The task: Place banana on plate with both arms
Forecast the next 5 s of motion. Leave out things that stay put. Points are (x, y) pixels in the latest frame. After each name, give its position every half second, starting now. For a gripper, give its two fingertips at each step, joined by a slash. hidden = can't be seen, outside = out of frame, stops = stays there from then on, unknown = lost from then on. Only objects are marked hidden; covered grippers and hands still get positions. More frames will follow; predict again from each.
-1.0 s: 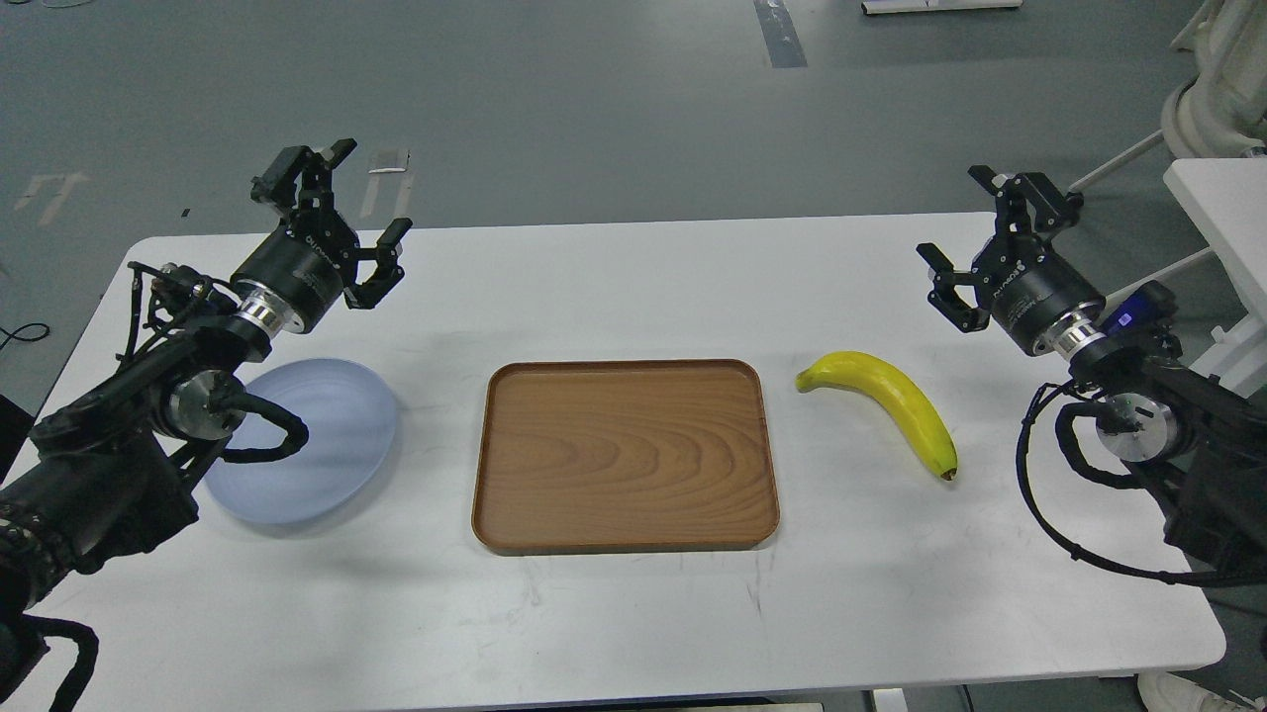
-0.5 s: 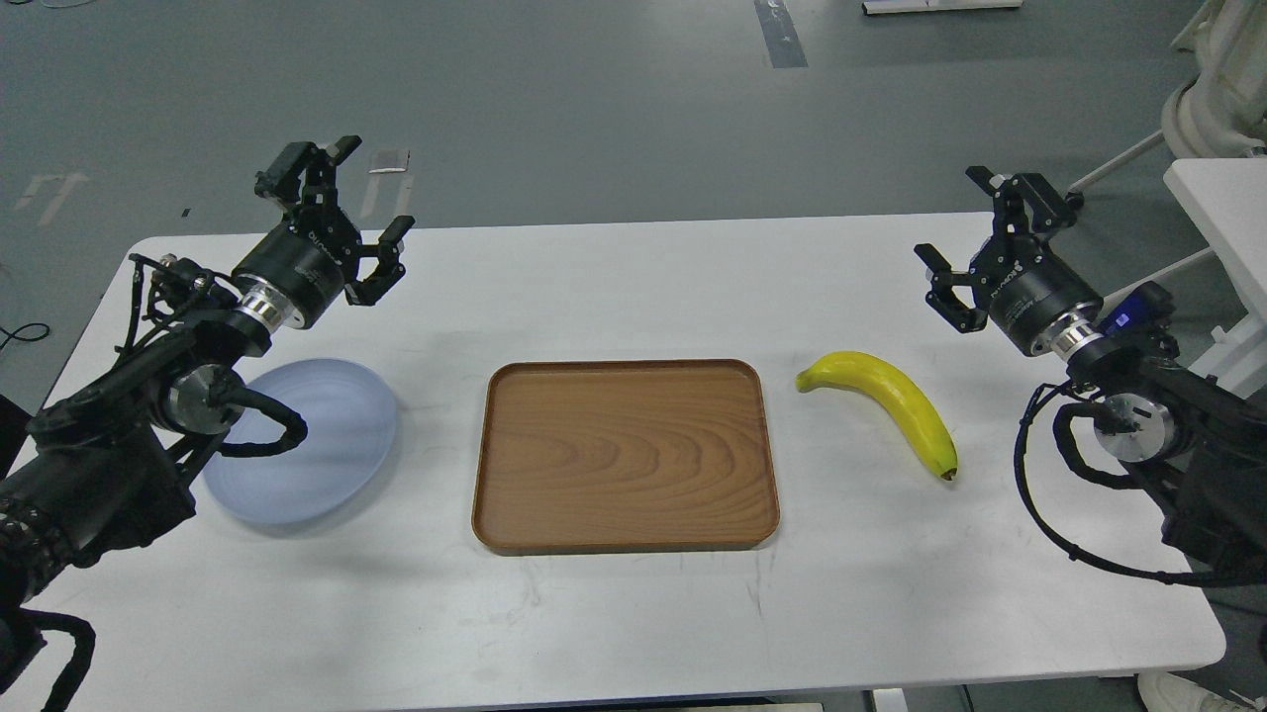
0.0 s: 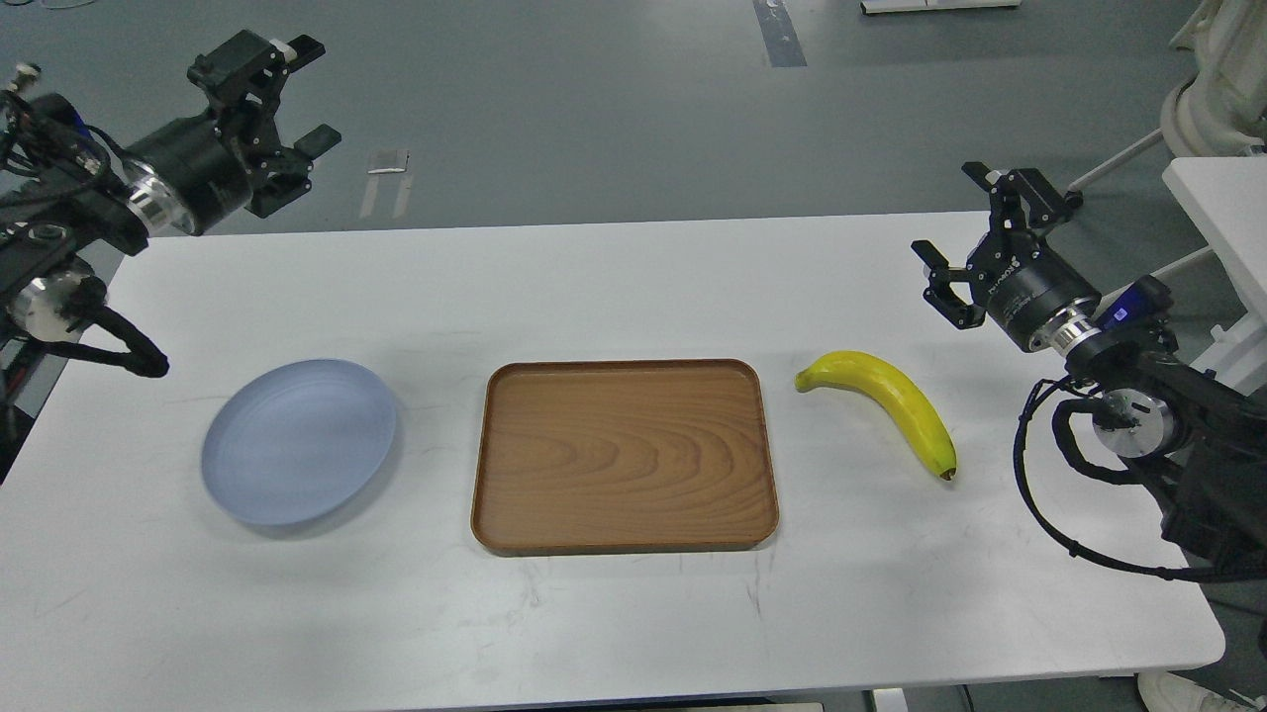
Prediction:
light blue plate: (301, 441) (301, 441) (301, 441) (301, 441) (309, 440) (420, 397) (628, 372) (654, 430) (640, 439) stops
robot's left gripper: (301, 33)/(318, 116) (272, 319)/(208, 314) (258, 410)/(193, 406) (239, 430)/(209, 431) (222, 424)/(222, 424) (303, 297)/(303, 297) (555, 305)/(555, 305) (587, 366)/(587, 366) (598, 389)/(542, 363) (561, 187)/(521, 231) (280, 144)/(336, 217)
robot's right gripper: (973, 168)/(922, 239) (960, 169)/(911, 241) (950, 169)/(900, 241) (948, 172)/(899, 243) (946, 172)/(897, 243) (950, 167)/(901, 239) (955, 164)/(905, 235) (958, 161)/(908, 233) (958, 161)/(908, 233) (964, 160)/(914, 232) (963, 160)/(926, 235)

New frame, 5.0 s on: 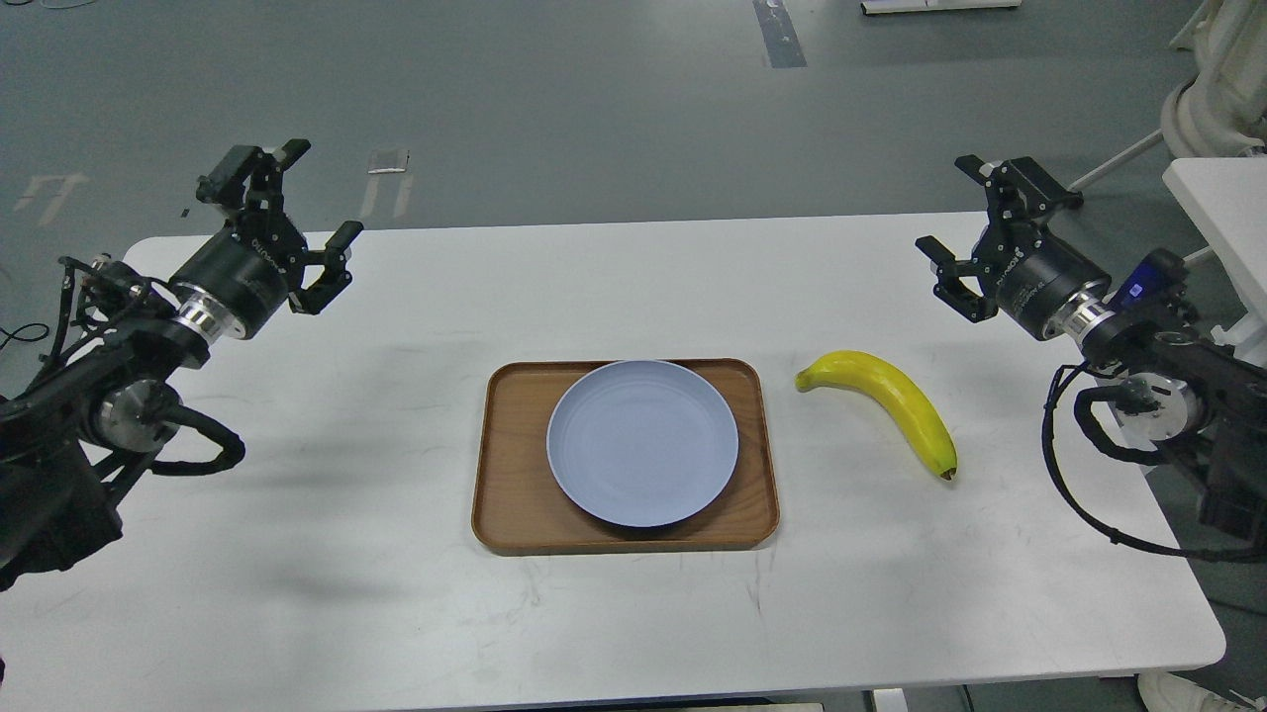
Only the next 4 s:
yellow banana: (887, 403) (887, 403) (885, 396) (874, 342) (862, 289) (762, 299) (683, 376) (647, 421) (647, 421)
robot's left gripper: (286, 136)/(342, 210) (272, 153)/(330, 224) (278, 156)/(334, 228) (275, 154)/(332, 226) (274, 148)/(331, 221) (261, 138)/(319, 211) (262, 134)/(321, 207) (260, 133)/(319, 206) (277, 139)/(335, 212)
robot's right gripper: (968, 161)/(927, 236) (889, 248)/(943, 263) (907, 389)/(964, 361) (893, 400)/(902, 396) (914, 324)/(918, 321) (712, 313)/(716, 309) (649, 407)/(670, 385) (628, 356)/(682, 325) (791, 113)/(786, 186)

